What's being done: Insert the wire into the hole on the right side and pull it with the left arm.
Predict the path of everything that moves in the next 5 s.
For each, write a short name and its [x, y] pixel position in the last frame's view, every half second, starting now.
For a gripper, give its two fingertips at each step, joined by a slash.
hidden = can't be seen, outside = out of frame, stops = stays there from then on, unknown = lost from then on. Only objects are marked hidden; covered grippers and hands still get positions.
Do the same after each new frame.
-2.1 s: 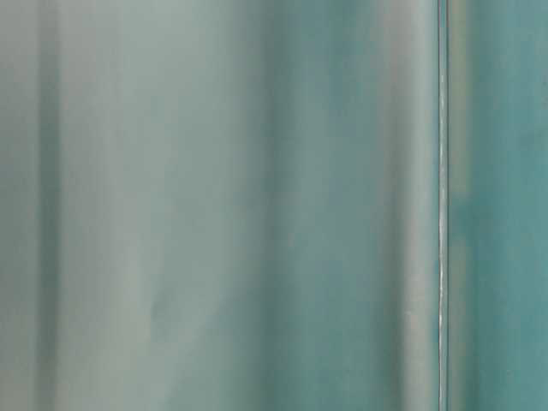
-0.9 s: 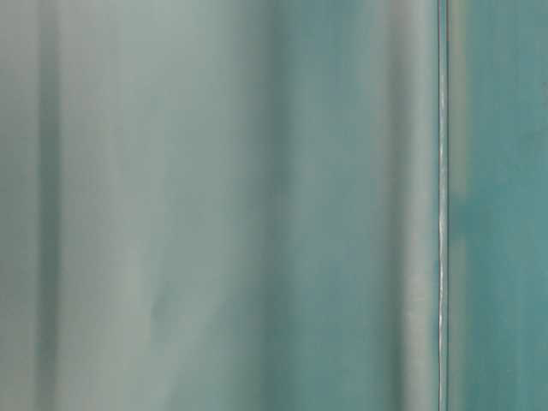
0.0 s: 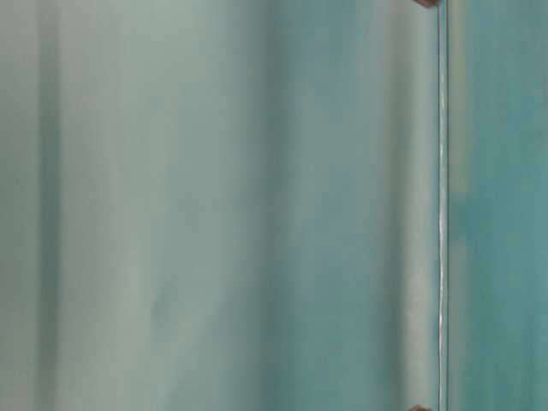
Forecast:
thin white wire: hidden hidden hidden hidden hidden hidden hidden hidden hidden [475, 87] [431, 77]
left gripper: [423, 408]/[458, 409] [457, 395]/[495, 409] [479, 383]/[518, 405] [483, 379]/[522, 403] [483, 378]/[521, 402] [483, 378]/[521, 402] [483, 378]/[521, 402] [483, 378]/[521, 402] [474, 368]/[511, 391] [419, 362]/[446, 384] [390, 367]/[411, 390]
right gripper: [432, 4]/[471, 0] [511, 52]/[546, 28] [542, 78]/[546, 53] outside outside outside outside outside [546, 101]/[546, 89] [486, 83]/[495, 71] [429, 65]/[439, 53]

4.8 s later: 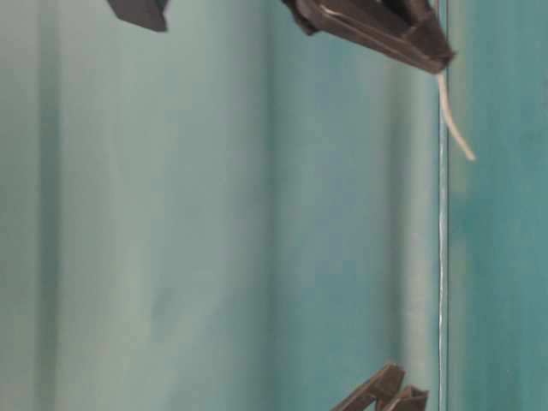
thin white wire: [441, 79] [416, 74] [427, 70] hidden hidden hidden hidden hidden hidden hidden hidden
left gripper: [399, 367]/[421, 390] [377, 366]/[397, 389] [408, 351]/[435, 384] [484, 336]/[499, 370] [543, 325]/[546, 360] outside outside outside outside outside outside
right gripper: [439, 71]/[450, 59] [414, 56]/[425, 45] [428, 35]/[441, 24] outside outside outside outside outside outside outside outside

